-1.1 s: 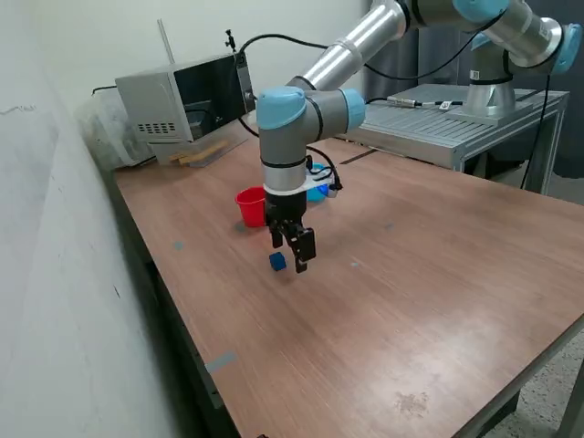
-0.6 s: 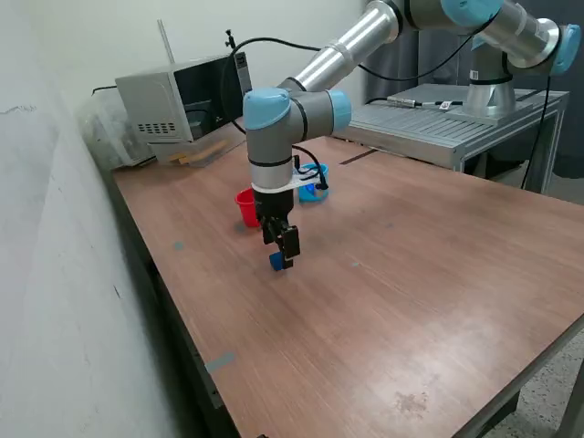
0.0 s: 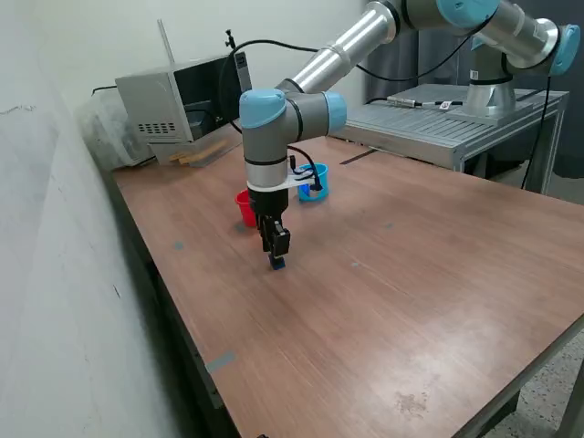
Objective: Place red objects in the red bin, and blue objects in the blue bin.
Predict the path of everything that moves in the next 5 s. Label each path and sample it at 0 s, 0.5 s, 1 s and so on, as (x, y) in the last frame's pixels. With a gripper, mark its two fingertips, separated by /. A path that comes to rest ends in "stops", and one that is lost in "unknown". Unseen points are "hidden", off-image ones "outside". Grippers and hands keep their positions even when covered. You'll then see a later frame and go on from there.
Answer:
small blue cube: (276, 261) (280, 249) (283, 237) (295, 192) (307, 146) (310, 148) (311, 151) hidden hidden hidden hidden
gripper: (273, 259)/(273, 259) (272, 260)/(272, 260) (280, 237)/(280, 237) (299, 175)/(299, 175) (305, 146)/(305, 146) (309, 145)/(309, 145) (305, 139)/(316, 146) (302, 126)/(320, 137) (327, 71)/(349, 78) (364, 26)/(392, 30) (376, 17)/(406, 19)

